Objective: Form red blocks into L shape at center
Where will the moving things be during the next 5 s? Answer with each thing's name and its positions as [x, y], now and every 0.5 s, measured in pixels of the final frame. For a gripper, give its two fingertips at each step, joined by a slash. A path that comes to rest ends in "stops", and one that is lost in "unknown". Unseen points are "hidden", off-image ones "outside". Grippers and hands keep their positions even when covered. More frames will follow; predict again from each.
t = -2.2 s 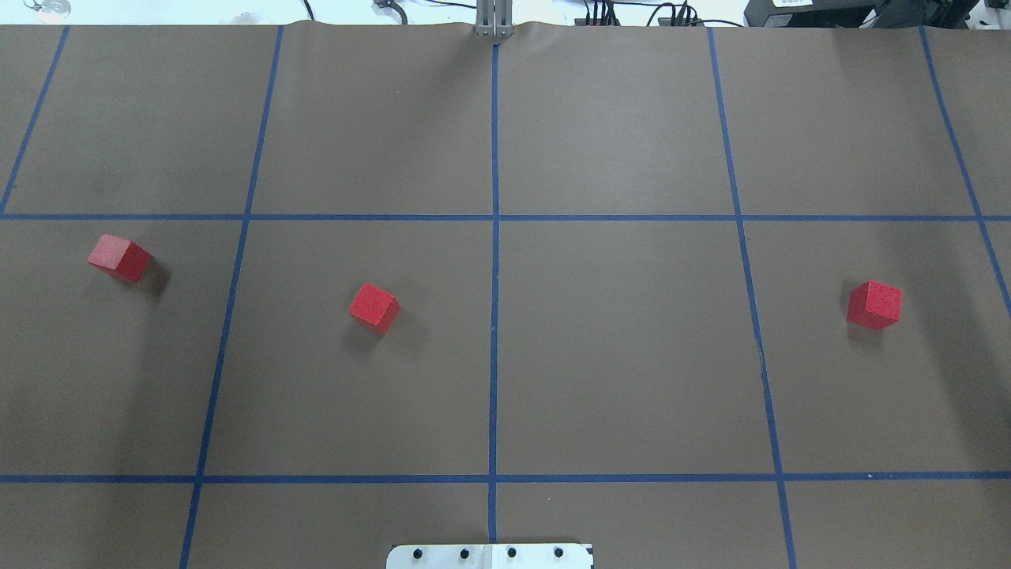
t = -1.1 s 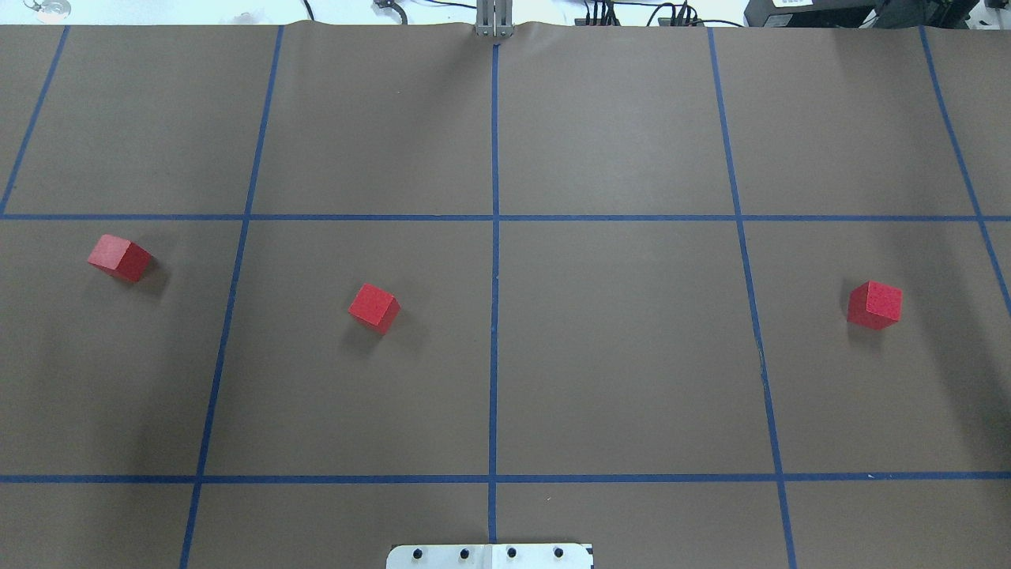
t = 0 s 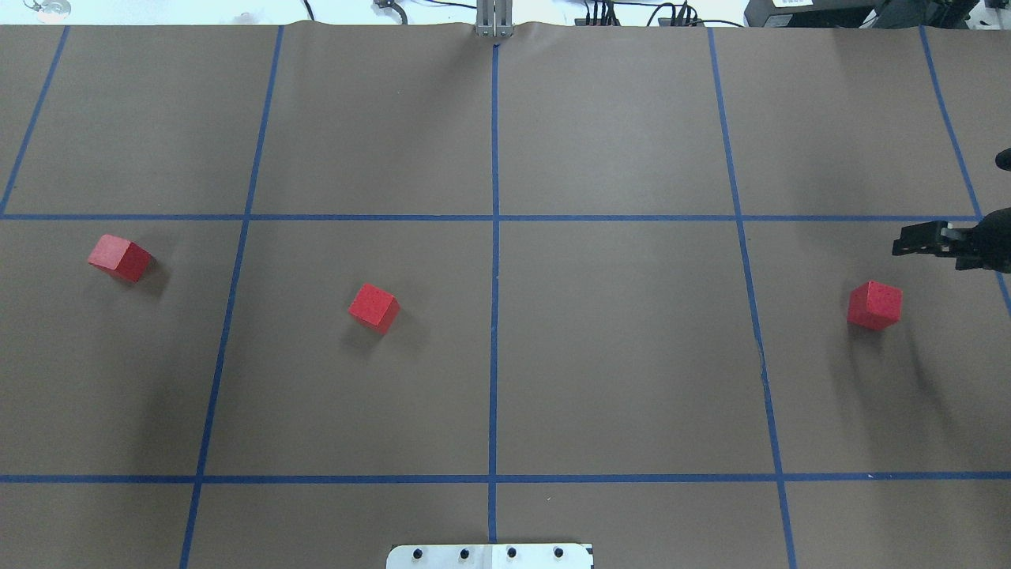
red cube: [874, 305] [874, 305] [874, 305] [873, 306] [854, 292] [755, 257] hidden hidden hidden hidden hidden
robot's right gripper: [903, 247]/[962, 259] [857, 272]/[916, 286] [855, 286]/[915, 299] [865, 299]/[904, 306] [848, 291]/[882, 296] [746, 243]/[779, 242] [600, 240]/[634, 239] [515, 270]/[549, 269] [483, 286]/[516, 286] [484, 293]/[517, 292] [481, 305]/[514, 304]

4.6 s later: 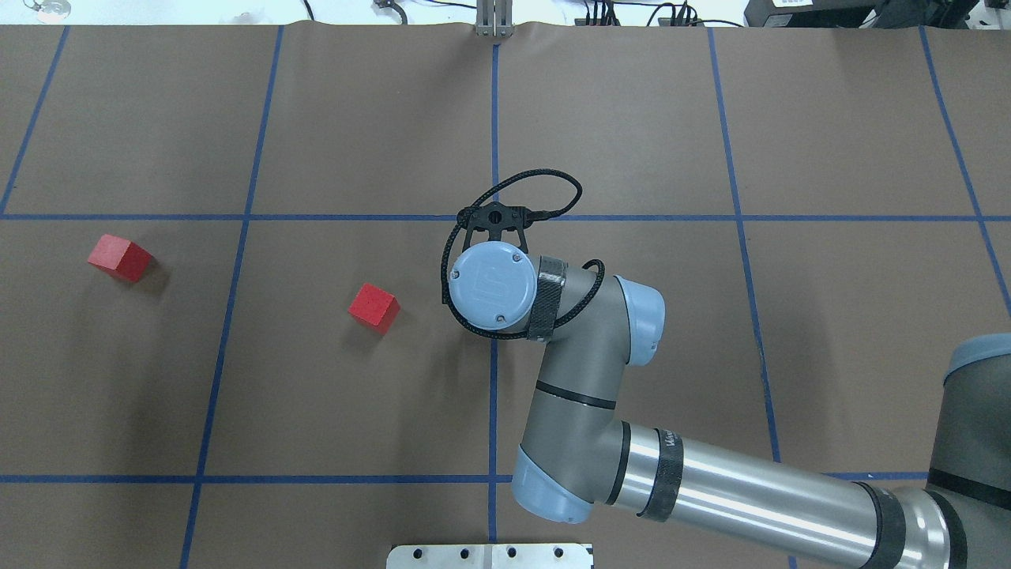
robot's left gripper: outside outside outside outside outside outside [106, 164]/[146, 190] [253, 219]/[298, 242] [324, 252]/[375, 275] [343, 269]/[395, 293] [350, 287]/[400, 311]
robot's right gripper: [483, 295]/[516, 294] [480, 306]/[513, 305] [479, 310]/[513, 309] [465, 311]/[522, 310] [482, 255]/[547, 256] [616, 150]/[683, 148] [782, 122]/[848, 108] [921, 133]/[986, 114] [991, 158]/outside stops

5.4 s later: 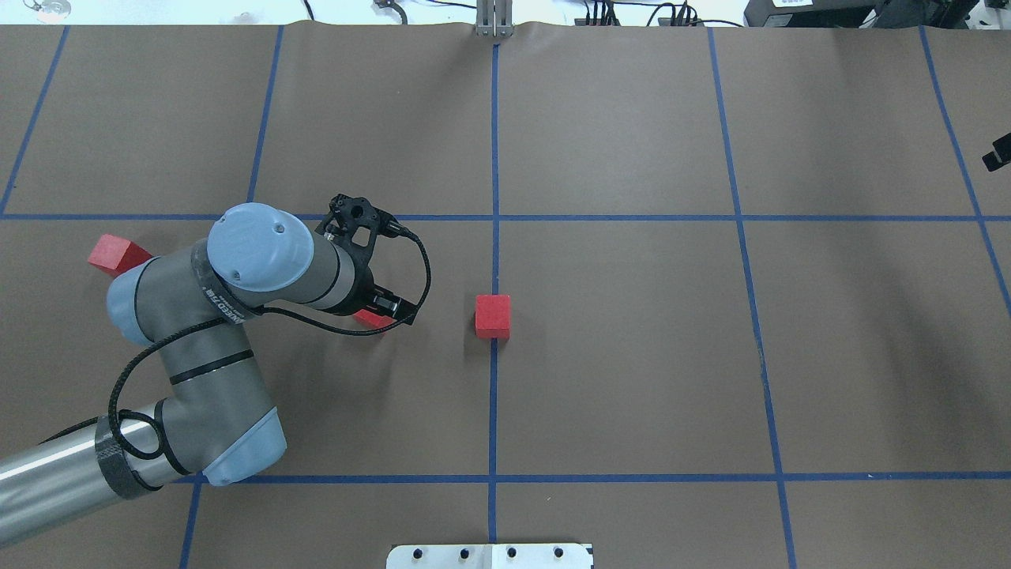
red cube: [374, 308] [375, 308] [376, 310] [377, 308] [380, 298] [416, 275] [467, 259] [490, 264] [495, 276] [498, 282] [501, 285]
robot's left gripper: [355, 290]/[406, 313] [358, 297]/[410, 318] [356, 298]/[407, 318] [363, 300]/[400, 314] [366, 291]/[396, 303] [404, 262]/[438, 273] [459, 243]/[494, 249] [475, 254]/[511, 257] [480, 268]/[515, 270] [480, 272]/[514, 274] [486, 276]/[521, 278]

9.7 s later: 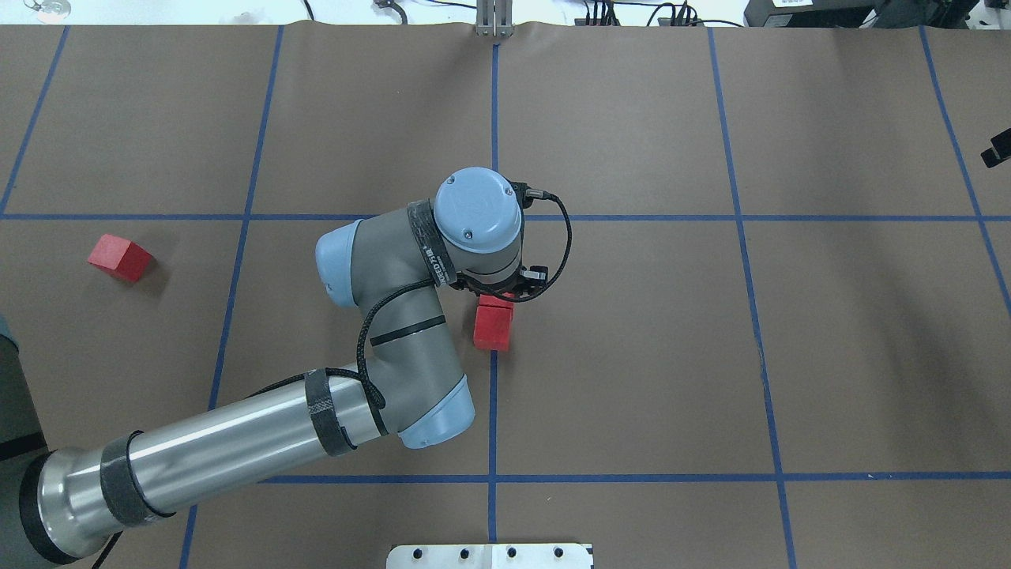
robot's left gripper: [484, 290]/[517, 293] [482, 290]/[517, 294] [480, 290]/[521, 293] [472, 281]/[530, 286] [447, 245]/[505, 255] [314, 217]/[367, 240] [177, 192]/[220, 226] [95, 180]/[121, 228] [77, 218]/[75, 271] [85, 226]/[70, 280] [90, 228]/[72, 282]

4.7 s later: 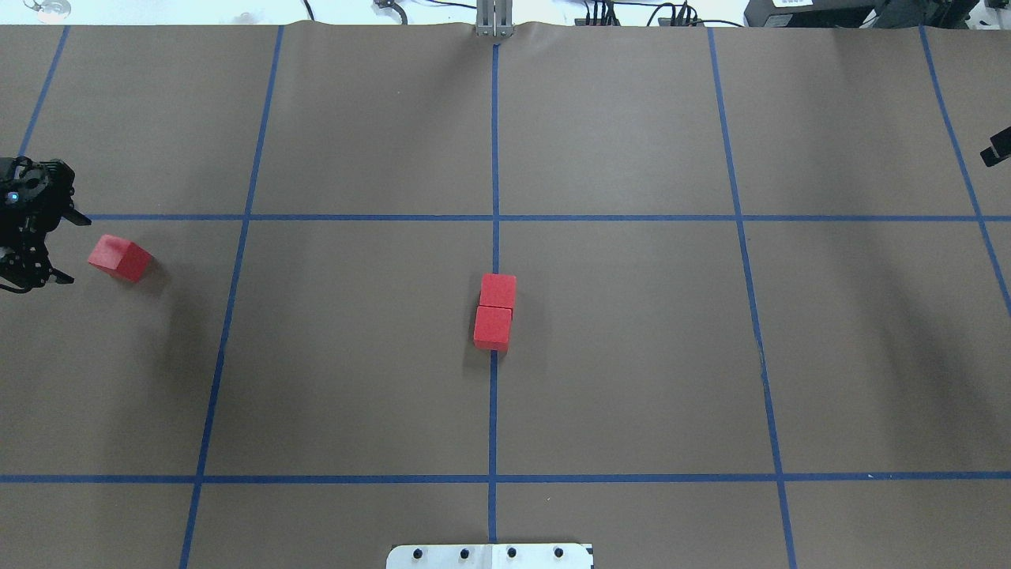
red cube: [120, 258] [120, 258] [120, 258] [120, 258] [120, 258] [121, 256] [127, 251] [156, 237] [223, 216] [292, 207] [350, 219]
robot's left gripper: [87, 228]/[70, 281] [92, 228]/[75, 281] [97, 223]/[80, 277] [103, 221]/[86, 274] [119, 231]/[103, 283] [132, 233]/[118, 284] [140, 242]/[132, 272] [170, 221]/[165, 251] [241, 203]/[237, 234] [301, 182]/[299, 214] [368, 205]/[365, 238]

